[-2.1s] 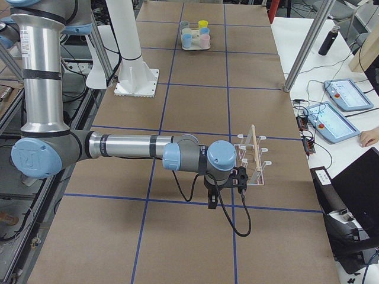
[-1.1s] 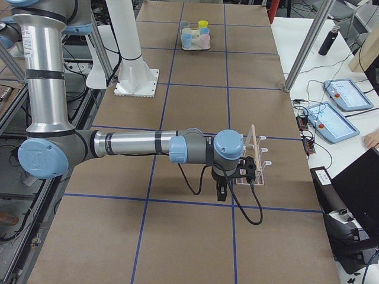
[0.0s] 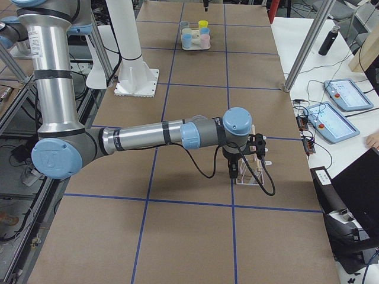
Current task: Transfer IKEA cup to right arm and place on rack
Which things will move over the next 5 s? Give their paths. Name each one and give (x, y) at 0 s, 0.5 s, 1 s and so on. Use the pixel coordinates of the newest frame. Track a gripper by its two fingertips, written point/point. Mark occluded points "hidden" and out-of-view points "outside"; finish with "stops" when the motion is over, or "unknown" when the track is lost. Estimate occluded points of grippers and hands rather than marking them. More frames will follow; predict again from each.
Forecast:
yellow cup: (203, 26) (203, 26) (203, 26) (202, 26) (206, 24) (218, 17) (230, 9) (236, 14) (234, 20) (230, 26) (226, 31)
robot's left gripper: (204, 8)/(205, 12) (203, 17)/(204, 21) (202, 20)/(203, 24) (201, 23)/(201, 26) (201, 23)/(201, 23) (210, 13)/(210, 13) (226, 8)/(226, 8) (233, 14)/(233, 14) (231, 25)/(232, 25) (228, 31)/(228, 31) (221, 36)/(222, 35)
robot's right gripper: (230, 153)/(232, 173) (231, 150)/(233, 170) (232, 149)/(234, 169) (232, 146)/(234, 166) (234, 135)/(236, 155) (242, 115)/(244, 134) (248, 92)/(249, 108) (251, 78)/(249, 95) (245, 63)/(240, 80) (236, 48)/(231, 64) (230, 36)/(223, 52)

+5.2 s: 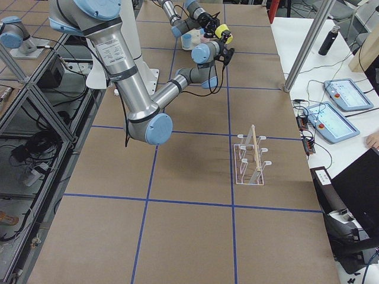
yellow cup: (224, 34) (222, 37) (221, 39) (220, 39) hidden hidden hidden hidden hidden (283, 148) (280, 154)
robot's left gripper: (219, 38)/(219, 38) (216, 41)/(216, 41) (215, 43)/(215, 42) (214, 43)/(214, 43) (213, 46)/(216, 43) (209, 49)/(218, 37) (209, 51)/(217, 38) (211, 52)/(217, 41) (209, 43)/(213, 36) (208, 39)/(212, 36) (208, 38)/(212, 36)
robot's right gripper: (229, 35)/(222, 50) (226, 36)/(219, 51) (225, 34)/(218, 48) (226, 36)/(219, 50) (226, 38)/(220, 49) (229, 40)/(224, 51) (249, 54)/(245, 66) (268, 85)/(266, 98) (284, 116)/(285, 128) (290, 145)/(293, 156) (287, 154)/(289, 165)

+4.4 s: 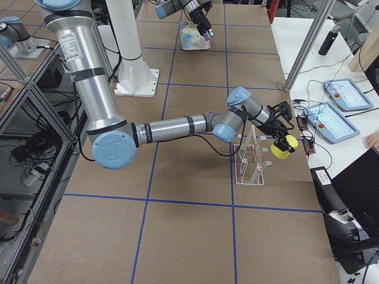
yellow cup: (284, 147) (281, 153) (277, 159) (273, 162) (269, 165) (266, 167) stops
robot's left gripper: (208, 40)/(212, 36) (208, 38)/(212, 36) (208, 38)/(212, 36) (208, 38)/(212, 36) (208, 38)/(212, 35) (211, 34)/(214, 33) (217, 16)/(219, 20) (209, 8)/(208, 13) (210, 13)/(209, 19) (209, 17)/(209, 23) (206, 25)/(206, 30)
robot's right gripper: (291, 140)/(293, 151) (288, 153)/(291, 164) (284, 154)/(286, 164) (278, 156)/(281, 166) (275, 153)/(278, 166) (274, 143)/(280, 158) (268, 111)/(270, 129) (254, 77)/(252, 95) (244, 69)/(241, 86) (241, 66)/(238, 83) (240, 66)/(237, 82)

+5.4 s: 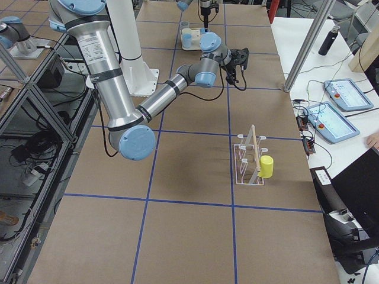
light blue cup: (204, 34) (205, 34) (213, 27) (222, 20) (226, 19) (226, 22) (227, 25) (227, 27) (227, 29) stops
robot's left gripper: (205, 27)/(205, 32) (205, 30)/(204, 31) (204, 23)/(204, 24) (215, 13)/(215, 13) (231, 16)/(231, 16) (232, 28)/(232, 28) (224, 34)/(225, 34) (220, 33)/(220, 32) (221, 33)/(222, 33) (221, 34)/(221, 34) (220, 36)/(220, 35)
robot's right gripper: (239, 65)/(237, 81) (239, 65)/(237, 81) (239, 64)/(237, 80) (239, 59)/(236, 76) (241, 47)/(236, 65) (242, 33)/(235, 51) (240, 27)/(233, 45) (237, 26)/(230, 43) (234, 27)/(227, 43) stops

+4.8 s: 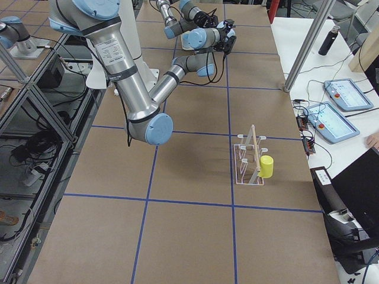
light blue cup: (226, 30) (226, 31) (225, 31) (225, 31) (226, 31) (227, 31) (242, 46) (254, 67) (252, 102) (251, 138) (247, 151)
robot's left gripper: (220, 35)/(220, 35) (220, 36)/(220, 36) (219, 37)/(219, 37) (217, 39)/(217, 38) (216, 39)/(218, 36) (212, 43)/(220, 30) (213, 43)/(221, 28) (214, 46)/(221, 33) (223, 45)/(230, 37) (227, 43)/(234, 37) (228, 43)/(235, 38)
robot's right gripper: (234, 27)/(227, 43) (233, 27)/(226, 43) (233, 27)/(226, 43) (233, 28)/(226, 44) (234, 29)/(229, 40) (236, 29)/(231, 40) (248, 37)/(243, 49) (264, 60)/(261, 73) (268, 94)/(266, 107) (262, 129)/(260, 142) (259, 144)/(257, 156)

